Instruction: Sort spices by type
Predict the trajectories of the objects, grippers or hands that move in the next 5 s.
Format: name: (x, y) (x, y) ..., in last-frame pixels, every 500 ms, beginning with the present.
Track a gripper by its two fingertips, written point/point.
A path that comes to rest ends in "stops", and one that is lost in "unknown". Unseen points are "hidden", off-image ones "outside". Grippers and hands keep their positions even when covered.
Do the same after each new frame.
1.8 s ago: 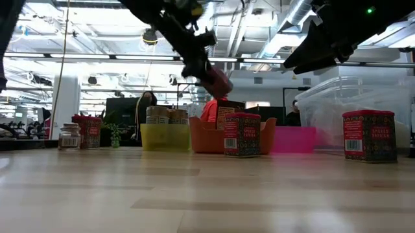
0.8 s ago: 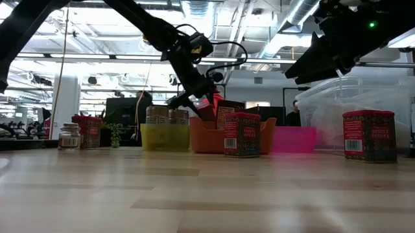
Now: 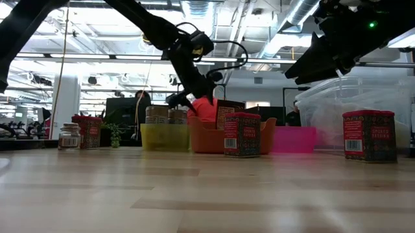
red smoked paprika tin: (242, 135) (242, 135) (242, 135) (242, 135) (242, 135) (244, 121) (247, 100) (235, 92) (230, 100) hidden hidden
robot's left gripper: (212, 105)/(198, 114) (218, 75)/(211, 86) (235, 77)/(238, 73) (241, 96)/(253, 90) (240, 120)/(254, 117) (238, 130)/(248, 132) (244, 105)/(248, 103) (231, 84)/(238, 84) (227, 100)/(235, 100) (236, 104)/(232, 112) (227, 113)/(219, 120)
robot's right gripper: (285, 75)/(295, 82) (285, 75)/(293, 83) (295, 92)/(304, 101) (291, 89)/(300, 98) (291, 87)/(300, 97) (292, 87)/(300, 97) (292, 87)/(301, 97) (290, 90)/(299, 99) (285, 88)/(295, 98) (285, 86)/(294, 97) (284, 85)/(293, 96)

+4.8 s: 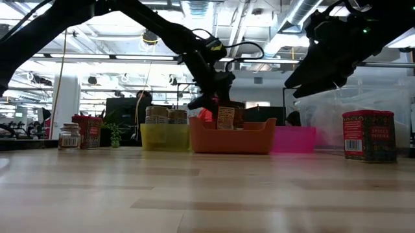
red smoked paprika tin: (370, 136) (370, 136) (370, 136) (370, 136) (370, 136) (370, 136) (370, 136) (370, 136) (370, 136) (366, 133) (342, 117)
robot's left gripper: (230, 110)/(222, 118) (225, 115)/(216, 122) (225, 116)/(213, 123) (226, 116)/(213, 124) (231, 105)/(220, 115) (225, 108)/(219, 116) (225, 98)/(220, 106) (245, 48)/(242, 46) (237, 34)/(233, 32) (199, 52)/(199, 51) (191, 66)/(191, 64)
robot's right gripper: (285, 86)/(293, 96) (283, 83)/(292, 95) (283, 83)/(292, 95) (283, 84)/(292, 95) (283, 84)/(292, 95) (282, 82)/(291, 94) (285, 84)/(293, 95) (325, 71)/(318, 77) (374, 79)/(343, 87) (391, 128)/(353, 124) (355, 112)/(336, 112)

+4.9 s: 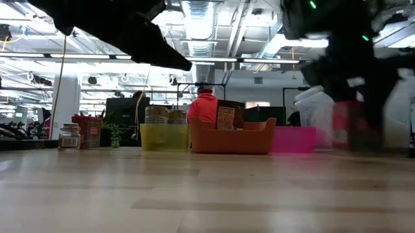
red smoked paprika tin: (358, 127) (277, 78) (251, 88) (242, 107) hidden hidden hidden hidden hidden hidden hidden
robot's left gripper: (191, 67)/(191, 65) (193, 62)/(197, 56) (181, 43)/(184, 33) (172, 41)/(175, 32) (171, 43)/(174, 35) (171, 43)/(174, 35) (170, 43)/(174, 36) (170, 44)/(173, 39) (126, 71)/(135, 72) (89, 87)/(101, 91) (87, 103)/(101, 103)
robot's right gripper: (373, 127)/(351, 124) (276, 70)/(269, 67) (254, 99)/(243, 92) (246, 114)/(233, 108) (239, 121)/(224, 115) (243, 125)/(227, 118) (243, 122)/(223, 111) (245, 98)/(232, 86) (245, 73)/(244, 78) (247, 68)/(245, 79) (237, 44)/(233, 60)

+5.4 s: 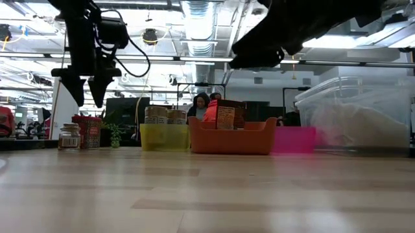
red smoked paprika tin: (86, 132) (89, 132) (96, 122) (130, 89) (181, 82) (210, 100) (216, 108) (213, 111) (213, 112) hidden hidden
robot's left gripper: (83, 105)/(100, 107) (81, 124)/(97, 129) (88, 128)/(95, 131) (136, 85)/(140, 85) (184, 75)/(187, 77) (216, 89)/(218, 93) (223, 104)/(223, 106) (220, 108)/(221, 110) (220, 108)/(220, 110) (218, 98)/(220, 101) (209, 94)/(210, 93)
robot's right gripper: (234, 50)/(231, 66) (235, 49)/(231, 66) (236, 50)/(232, 67) (242, 66)/(239, 81) (237, 74)/(238, 88) (240, 93)/(240, 104) (242, 94)/(242, 105) (243, 92)/(242, 104) (242, 92)/(242, 104) (245, 96)/(245, 107) (270, 81)/(271, 91)

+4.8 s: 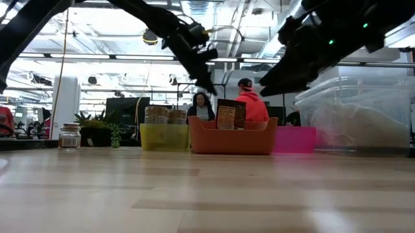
small glass spice jar: (69, 137) (69, 137) (69, 137) (69, 137) (69, 137) (77, 136) (94, 130) (147, 115) (212, 135) (230, 140) (230, 140)
robot's left gripper: (215, 94)/(216, 96) (185, 84)/(187, 83) (95, 115)/(95, 116) (80, 125)/(77, 130) (74, 131)/(72, 135) (72, 132)/(70, 134) (100, 127)/(97, 127) (151, 106)/(149, 103) (221, 122)/(219, 121) (238, 127)/(236, 127) (237, 96)/(237, 95)
robot's right gripper: (260, 84)/(260, 95) (275, 86)/(275, 95) (267, 85)/(267, 94) (267, 73)/(267, 86) (268, 64)/(268, 80) (268, 64)/(268, 80) (267, 64)/(267, 80) (284, 86)/(287, 98) (299, 100)/(304, 109) (304, 105)/(310, 113) (294, 87)/(295, 97)

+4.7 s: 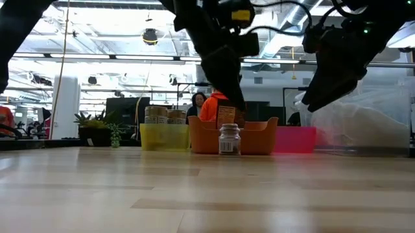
small glass spice jar: (230, 140) (230, 140) (230, 140) (232, 138) (246, 126) (259, 115) (267, 109) hidden hidden hidden hidden
robot's left gripper: (243, 110)/(243, 109) (215, 85)/(216, 82) (183, 91)/(186, 88) (177, 90)/(182, 89) (176, 91)/(181, 89) (177, 89)/(183, 87) (178, 87)/(183, 87) (177, 90)/(181, 91) (176, 91)/(181, 92) (176, 92)/(180, 94) (175, 94)/(179, 95)
robot's right gripper: (303, 103)/(309, 111) (271, 89)/(270, 96) (227, 115)/(228, 117) (227, 137)/(226, 135) (235, 108)/(235, 109) (259, 89)/(265, 87) (260, 111)/(264, 109) (267, 121)/(270, 119) (265, 128)/(268, 125) (268, 133)/(271, 130) (267, 123)/(271, 119)

